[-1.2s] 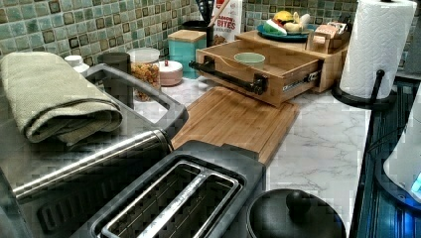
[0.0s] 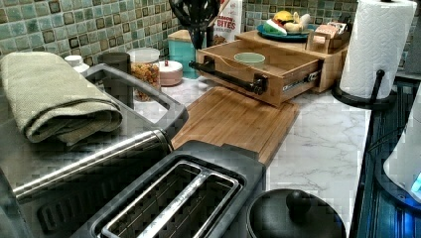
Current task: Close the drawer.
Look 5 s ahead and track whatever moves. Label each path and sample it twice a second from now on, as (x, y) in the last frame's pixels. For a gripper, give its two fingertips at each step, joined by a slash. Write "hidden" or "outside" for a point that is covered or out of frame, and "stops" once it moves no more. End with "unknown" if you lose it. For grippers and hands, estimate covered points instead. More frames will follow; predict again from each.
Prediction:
wooden drawer with black handle: (258, 70) (258, 70) (258, 70) (258, 70) (258, 70) (258, 70) (262, 69) (273, 65) (282, 61) (290, 59) (290, 59)
black robot gripper: (199, 51)/(197, 49) (202, 72)/(199, 70) (200, 87)/(197, 85) (200, 93)/(197, 91) (205, 92)/(202, 90) (209, 87)/(206, 85) (216, 80)/(213, 78) (230, 74)/(227, 72) (243, 69)/(241, 68) (254, 66)/(251, 64) (254, 66)/(251, 64)

